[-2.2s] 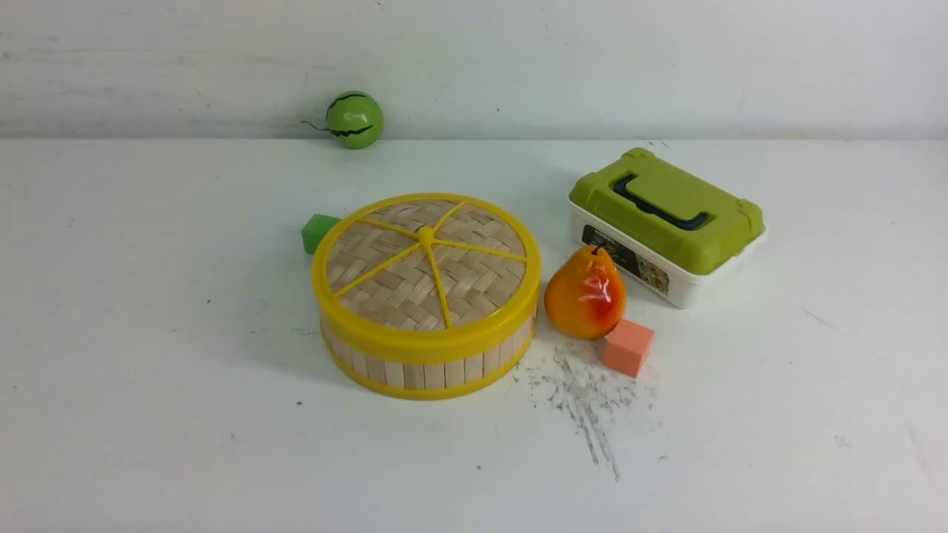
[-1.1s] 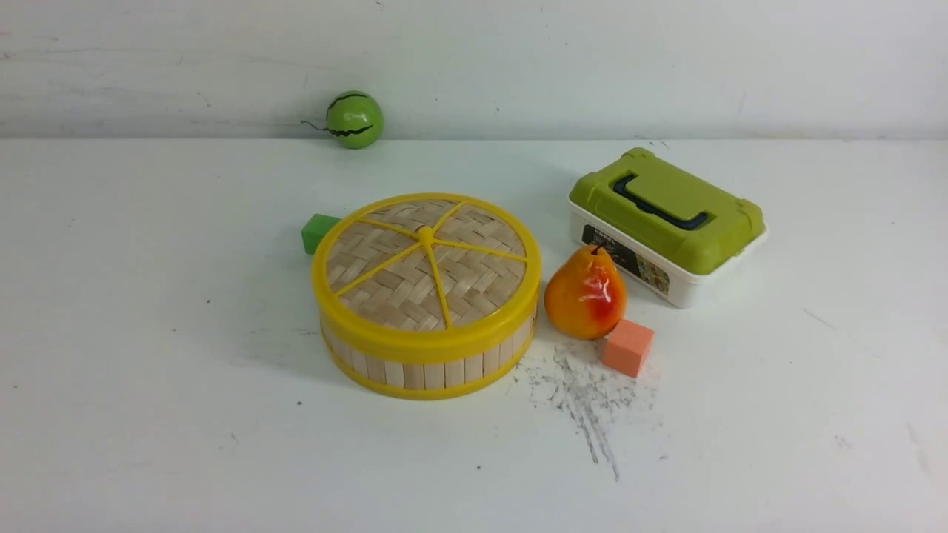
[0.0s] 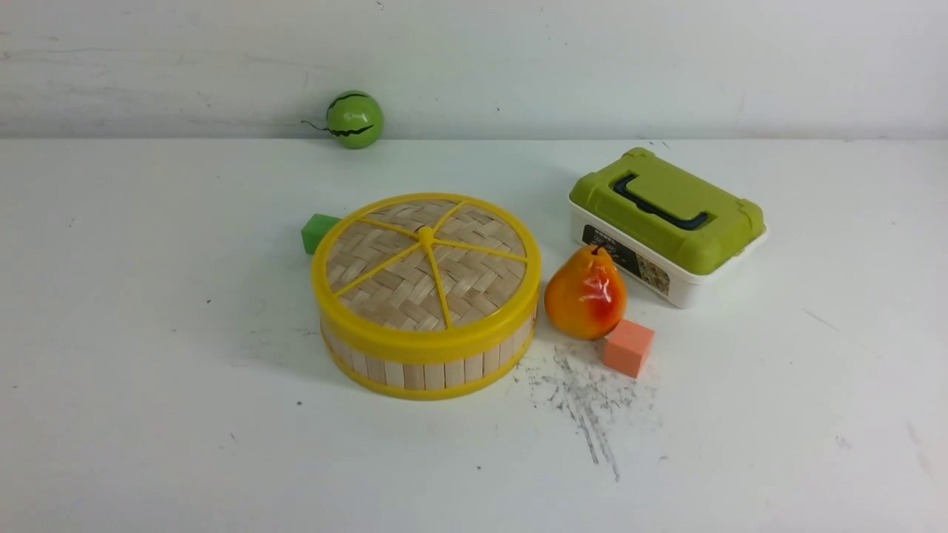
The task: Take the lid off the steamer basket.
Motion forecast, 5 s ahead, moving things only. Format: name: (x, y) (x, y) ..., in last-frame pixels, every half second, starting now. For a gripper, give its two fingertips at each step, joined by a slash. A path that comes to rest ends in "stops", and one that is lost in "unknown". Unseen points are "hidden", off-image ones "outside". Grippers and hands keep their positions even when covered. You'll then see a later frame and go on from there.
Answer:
robot's left gripper: outside outside outside (31, 457)/(31, 457) (335, 382)/(335, 382) (460, 233)/(460, 233) (419, 172)/(438, 175) (407, 205)/(439, 212) (413, 225)/(445, 231) (412, 225)/(444, 230) (418, 237)/(442, 241)

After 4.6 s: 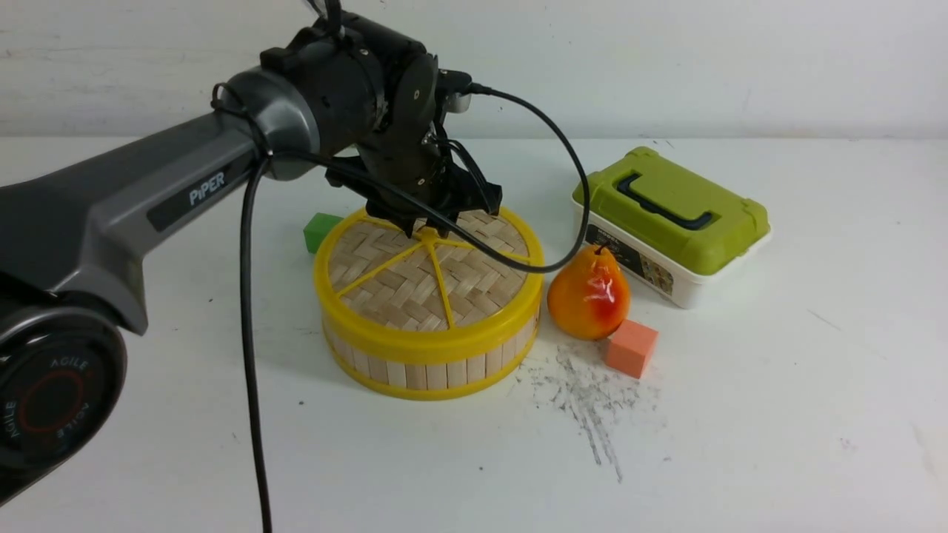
yellow-rimmed woven steamer lid: (427, 274) (427, 274) (368, 116) (214, 174) (167, 304) (183, 346) stops
robot's left gripper: (412, 221)/(445, 227) (423, 237)/(437, 239) (408, 120)/(422, 121) (181, 105)/(200, 105) (135, 271)/(150, 268) (130, 269)/(165, 261) outside (35, 266)/(35, 266) (37, 352)/(37, 352) outside outside

